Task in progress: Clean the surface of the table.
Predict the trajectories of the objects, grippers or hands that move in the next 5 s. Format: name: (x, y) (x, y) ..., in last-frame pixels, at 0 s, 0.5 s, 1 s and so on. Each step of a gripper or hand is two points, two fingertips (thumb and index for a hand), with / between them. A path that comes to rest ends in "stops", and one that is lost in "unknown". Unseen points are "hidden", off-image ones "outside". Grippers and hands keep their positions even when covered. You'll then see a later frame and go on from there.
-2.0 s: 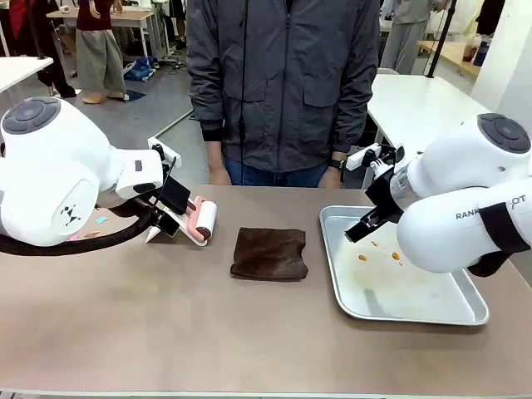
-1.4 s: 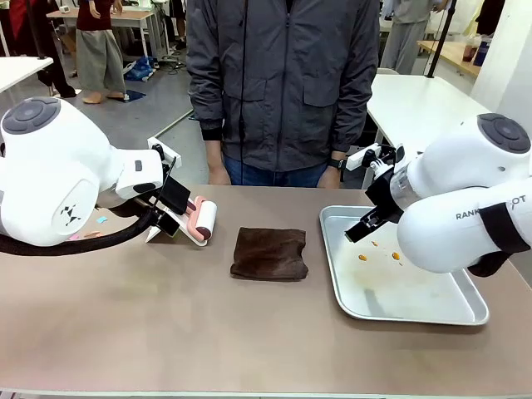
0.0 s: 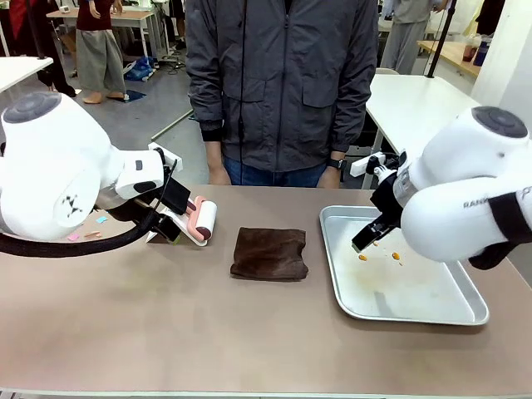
robot's left gripper: (174, 242)/(145, 225) (144, 235)/(111, 234) (82, 176)/(67, 204) outside outside outside outside (44, 137)/(36, 166) (122, 157)/(102, 175) (136, 162)/(115, 180) (141, 167)/(120, 184)
robot's right gripper: (383, 231)/(355, 247) (398, 244)/(366, 239) (431, 220)/(425, 183) (516, 220)/(526, 176) outside outside (513, 214)/(508, 176) (420, 200)/(392, 176) (351, 225)/(315, 207) (339, 238)/(302, 218) (337, 239)/(300, 222)

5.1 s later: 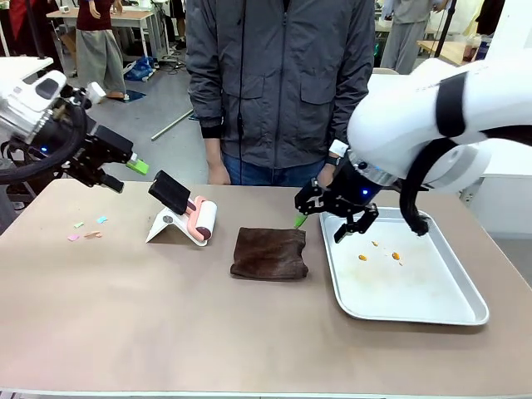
pink lint roller with black handle: (186, 208) (186, 208) (186, 208) (186, 208) (186, 208) (186, 208) (186, 208) (186, 208) (172, 198) (149, 182) (125, 165)
brown cloth: (269, 254) (269, 254) (269, 254) (269, 254) (269, 254) (269, 254) (269, 255) (268, 255) (277, 246) (294, 231) (310, 217)
robot's left gripper: (146, 172)/(124, 188) (160, 181)/(136, 197) (173, 181)/(149, 199) (178, 186)/(154, 203) (179, 189)/(155, 207) (178, 193)/(161, 206) (175, 196)/(169, 200) (175, 195)/(169, 200) (172, 185)/(166, 190) (160, 164)/(157, 171) (106, 153)/(106, 162)
robot's right gripper: (334, 240)/(297, 224) (309, 239)/(273, 231) (301, 244)/(265, 238) (308, 250)/(271, 247) (307, 252)/(271, 250) (295, 257)/(287, 257) (294, 258)/(282, 257) (289, 258)/(286, 258) (285, 253)/(282, 253) (282, 224)/(279, 222) (309, 193)/(309, 191)

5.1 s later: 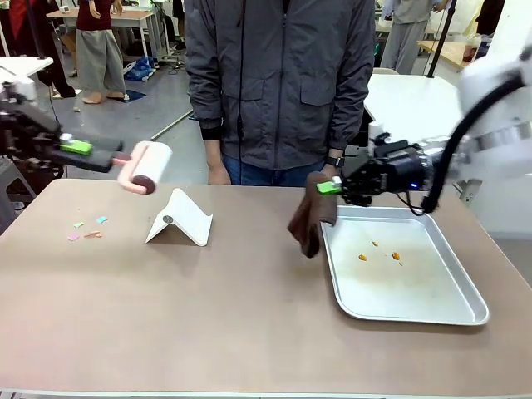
pink lint roller with black handle: (121, 162) (42, 191) (21, 196) stops
brown cloth: (313, 214) (404, 221) (458, 238) (455, 239) (455, 239) (455, 239) (455, 239) (445, 239) (426, 239) (416, 242) (417, 248)
hand on the right: (316, 187)/(322, 196) (315, 186)/(321, 195) (314, 186)/(320, 195) (314, 187)/(320, 196) (312, 187)/(319, 195) (328, 172)/(349, 189) (343, 168)/(375, 192) (345, 172)/(377, 196) (344, 172)/(376, 196) (343, 170)/(367, 190) (339, 166)/(346, 175)
robot's left gripper: (86, 152)/(87, 161) outside outside stops
robot's right gripper: (322, 195)/(322, 192) (413, 203)/(414, 200) (473, 220)/(476, 217) (471, 221)/(473, 219) (471, 221)/(473, 219) (471, 221)/(473, 219) (471, 221)/(473, 219) (466, 221)/(469, 219) (422, 222)/(422, 221) (430, 228)/(428, 228) (429, 243)/(426, 243)

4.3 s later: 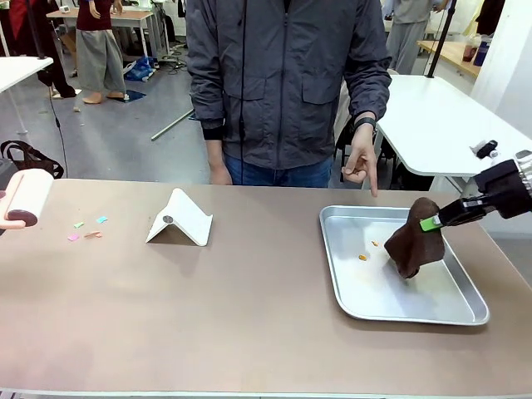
brown cloth: (416, 239) (416, 245) (417, 251) (393, 251) (369, 252) (368, 252) (373, 252) (392, 250) (408, 250) (407, 245) (405, 237)
hand on the left: (230, 187)/(224, 196) (228, 187)/(222, 197) (225, 188)/(219, 197) (212, 192)/(207, 201) (200, 196)/(194, 205) (201, 193)/(195, 202) (205, 188)/(199, 197) (216, 184)/(210, 194) (231, 183)/(225, 192) (233, 183)/(227, 192) (220, 184)/(214, 193)
hand on the right: (344, 172)/(375, 196) (341, 168)/(355, 181) (338, 164)/(334, 165) (325, 178)/(326, 183) (313, 192)/(318, 200) (306, 192)/(311, 200) (300, 187)/(305, 195) (306, 186)/(311, 194) (321, 187)/(326, 196) (322, 188)/(327, 196) (309, 188)/(315, 196)
robot's right gripper: (422, 227)/(421, 227) (436, 235)/(434, 235) (412, 246)/(410, 246) (383, 245)/(381, 244) (355, 248)/(353, 248) (346, 251)/(345, 252) (360, 253)/(358, 254) (388, 250)/(386, 250) (400, 250)/(398, 249) (391, 242)/(389, 242) (396, 229)/(394, 228)

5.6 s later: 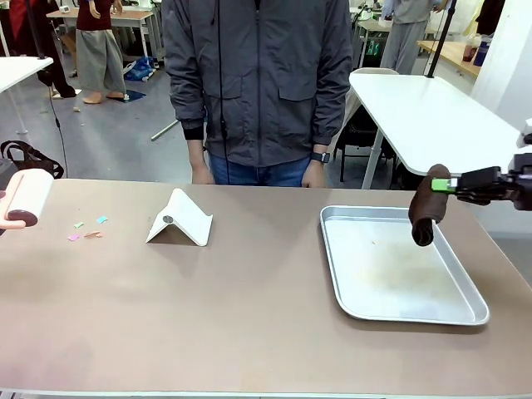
brown cloth: (428, 204) (440, 205) (438, 206) (432, 210) (399, 227) (380, 240) (372, 245) (367, 244) (370, 244) (385, 245) (400, 246)
hand on the left: (213, 187)/(207, 196) (217, 188)/(211, 197) (235, 188)/(229, 197) stops
hand on the right: (303, 187)/(308, 195) (310, 189)/(316, 197) (322, 191)/(328, 199) stops
robot's right gripper: (432, 186)/(433, 185) (456, 186)/(459, 185) (452, 188)/(455, 186) (450, 190)/(453, 188) (404, 214)/(405, 212) (386, 225)/(386, 224) (368, 235)/(367, 234) (358, 235)/(357, 233) (363, 234)/(362, 233) (388, 237)/(387, 236) (412, 240)/(411, 239)

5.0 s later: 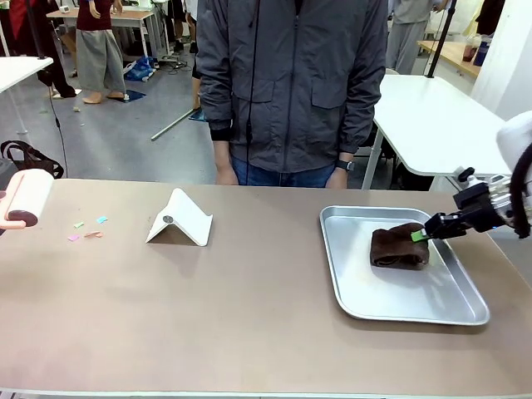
pink lint roller with black handle: (22, 199) (22, 199) (22, 199) (22, 199) (22, 199) (22, 199) (25, 204) (29, 210) (33, 214) (36, 218) (38, 219)
brown cloth: (400, 246) (424, 231) (447, 216) (460, 219) stops
robot's left gripper: outside outside outside outside outside outside outside outside outside (5, 212)/(1, 218) (14, 212)/(10, 218)
robot's right gripper: (412, 240)/(411, 239) (435, 212)/(435, 211) (461, 195)/(463, 193) (478, 199)/(481, 198) stops

